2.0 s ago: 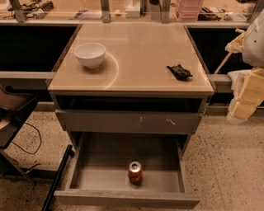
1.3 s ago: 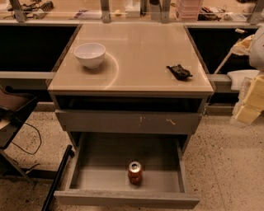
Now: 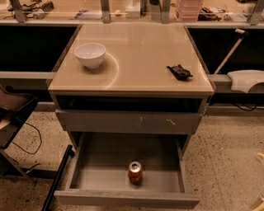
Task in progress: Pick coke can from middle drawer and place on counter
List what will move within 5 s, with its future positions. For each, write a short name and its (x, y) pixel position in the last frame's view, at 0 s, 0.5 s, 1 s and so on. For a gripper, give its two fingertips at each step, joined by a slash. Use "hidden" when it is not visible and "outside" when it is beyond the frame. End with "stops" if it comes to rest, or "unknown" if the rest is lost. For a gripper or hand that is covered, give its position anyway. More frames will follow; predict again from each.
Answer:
robot gripper with yellow fingers: (249, 209)/(257, 155) (242, 209)/(251, 157) (225, 209)/(233, 165) (191, 207)/(203, 155) (180, 204)/(196, 157) (163, 196)/(191, 156) (153, 175)/(186, 143) (153, 170)/(194, 139) (163, 153)/(213, 126) (156, 157)/(204, 124) (147, 172)/(188, 134)

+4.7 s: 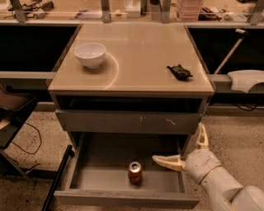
robot gripper with yellow fingers: (153, 158)/(200, 124) (144, 179)/(182, 140) (139, 184)/(173, 145) (136, 182)/(169, 144) (128, 184)/(158, 146) (121, 186)/(149, 148) (123, 181)/(151, 148) (124, 184)/(152, 156) (123, 186)/(151, 158) (123, 184)/(149, 158) (124, 181)/(146, 159)

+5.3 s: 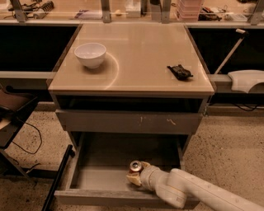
red coke can: (136, 172) (139, 171) (144, 175) (153, 178) (170, 176) (170, 167) (167, 132) (159, 81) (157, 68) (174, 33) (191, 7)
robot gripper with yellow fingers: (127, 176)/(141, 162) (131, 175)/(145, 162) (134, 181)/(150, 165) (140, 185)/(157, 168) (156, 180)/(174, 166) (155, 171)/(175, 155) (150, 137)/(172, 120) (138, 90)/(167, 68) (135, 79)/(168, 55) (152, 47)/(187, 21) (171, 17)/(205, 0)

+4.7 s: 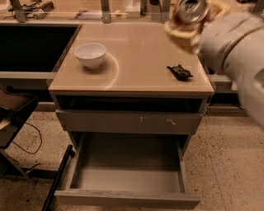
red coke can: (190, 13) (192, 3) (189, 11) (182, 26) (174, 38) (158, 40) (142, 44) (133, 50) (134, 53) stops
robot gripper with yellow fingers: (166, 27)/(204, 0) (173, 12)/(206, 0) (171, 23)/(201, 4) (165, 41)/(193, 11) (159, 52)/(184, 23) (146, 53)/(166, 25) (133, 54)/(148, 30) (126, 58)/(136, 37) (128, 61)/(137, 40) stops

